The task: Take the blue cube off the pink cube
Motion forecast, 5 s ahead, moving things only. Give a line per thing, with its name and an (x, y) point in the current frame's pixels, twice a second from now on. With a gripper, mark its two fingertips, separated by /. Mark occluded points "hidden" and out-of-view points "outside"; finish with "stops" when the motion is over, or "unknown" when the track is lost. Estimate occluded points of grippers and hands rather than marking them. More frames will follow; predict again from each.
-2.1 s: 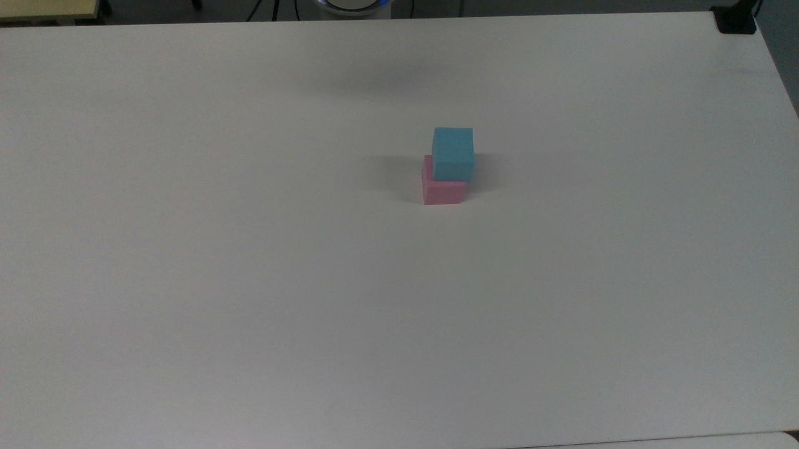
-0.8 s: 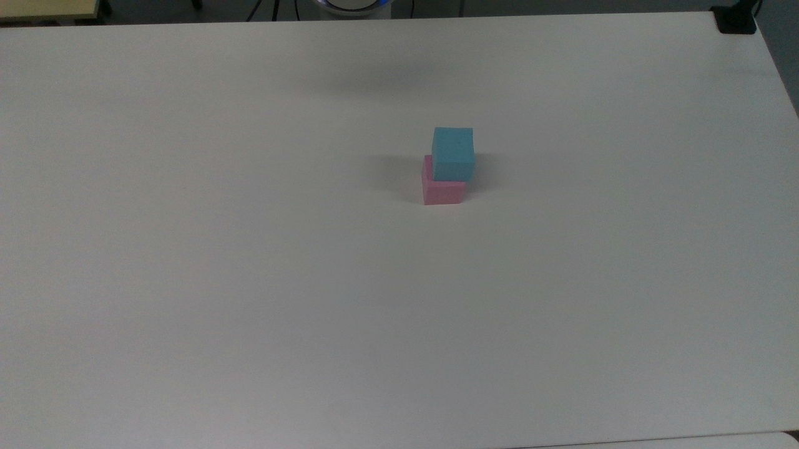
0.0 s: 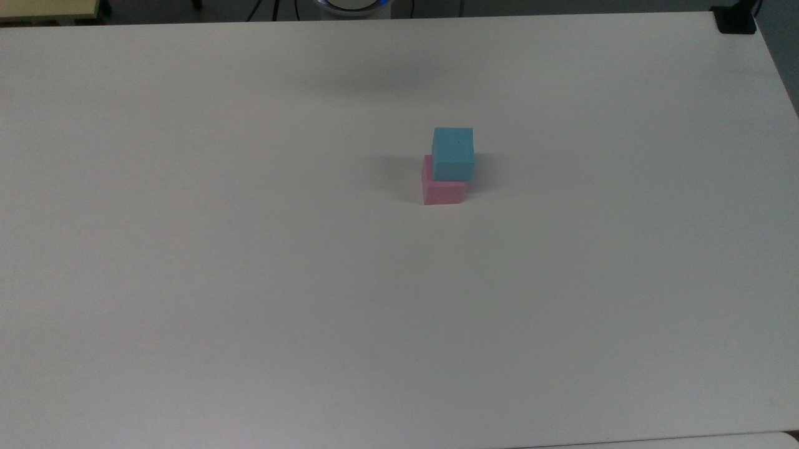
blue cube: (453, 155) (453, 155) (453, 155) (453, 155) (453, 155) (453, 155) (453, 155) (453, 155) (453, 155) (444, 160) (398, 171)
black robot gripper: outside outside outside outside (272, 10)/(350, 4) (350, 42)/(422, 38) (405, 98)/(471, 98) (422, 133)/(484, 139) (427, 144)/(483, 152) (422, 152)/(470, 158) (378, 163)/(421, 170)

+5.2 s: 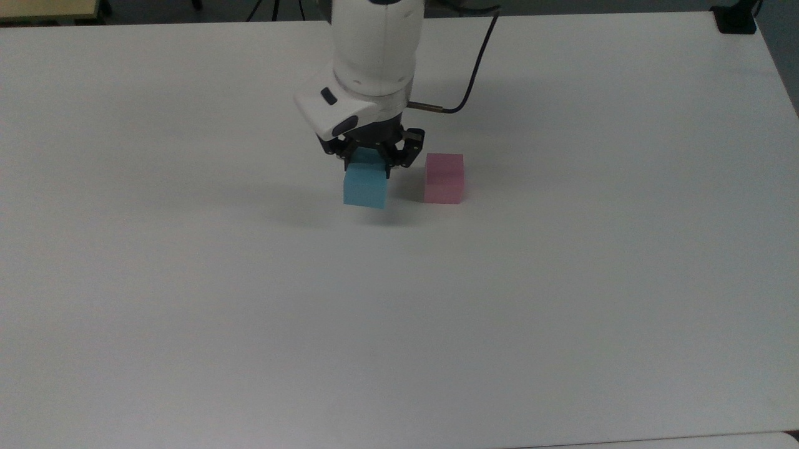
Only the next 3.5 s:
blue cube: (366, 177) (334, 193) (333, 211) stops
black robot gripper: (346, 170)/(388, 177) (314, 188)/(355, 193) (311, 203)/(353, 207) (299, 200)/(361, 205) (275, 136)/(344, 149) outside outside outside

